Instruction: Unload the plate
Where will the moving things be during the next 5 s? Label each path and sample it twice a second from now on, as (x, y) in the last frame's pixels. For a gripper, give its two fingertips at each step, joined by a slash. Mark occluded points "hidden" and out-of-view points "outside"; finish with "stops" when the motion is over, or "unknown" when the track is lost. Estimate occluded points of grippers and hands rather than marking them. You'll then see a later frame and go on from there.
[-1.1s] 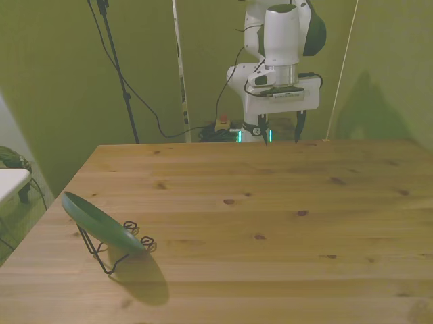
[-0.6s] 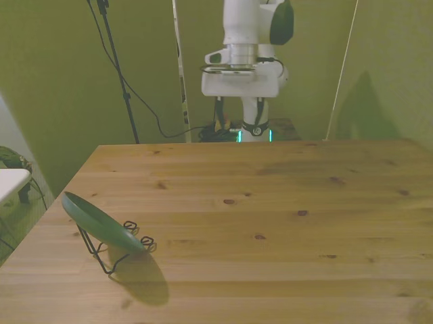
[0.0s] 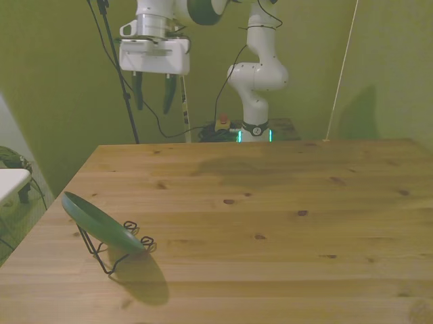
green plate: (104, 223) (104, 223) (104, 223) (104, 223) (104, 223) (112, 229) stops
black wire plate stand: (111, 244) (111, 244) (111, 244) (111, 244) (111, 244) (118, 250) stops
gripper: (142, 108)/(165, 112) (112, 113)/(134, 116) (64, 134)/(83, 142) (53, 160)/(77, 170) (51, 180)/(77, 191) (56, 188)/(85, 199) (63, 178)/(92, 188) (65, 190)/(96, 200) (65, 202)/(96, 212) (65, 202)/(95, 212) (72, 205)/(88, 210)

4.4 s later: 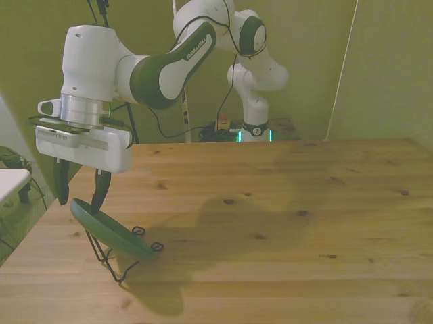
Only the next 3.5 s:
green plate: (114, 230) (112, 231) (110, 231) (104, 232) (141, 193) (217, 187) (248, 194) (244, 206)
black wire plate stand: (120, 251) (119, 251) (119, 252) (116, 259) stops
gripper: (65, 202)/(96, 213) (69, 203)/(91, 211) (76, 206)/(83, 208) (78, 201)/(78, 201) (94, 161)/(94, 161) (182, 165)/(182, 165) (211, 181)/(211, 181) (205, 203)/(205, 203)

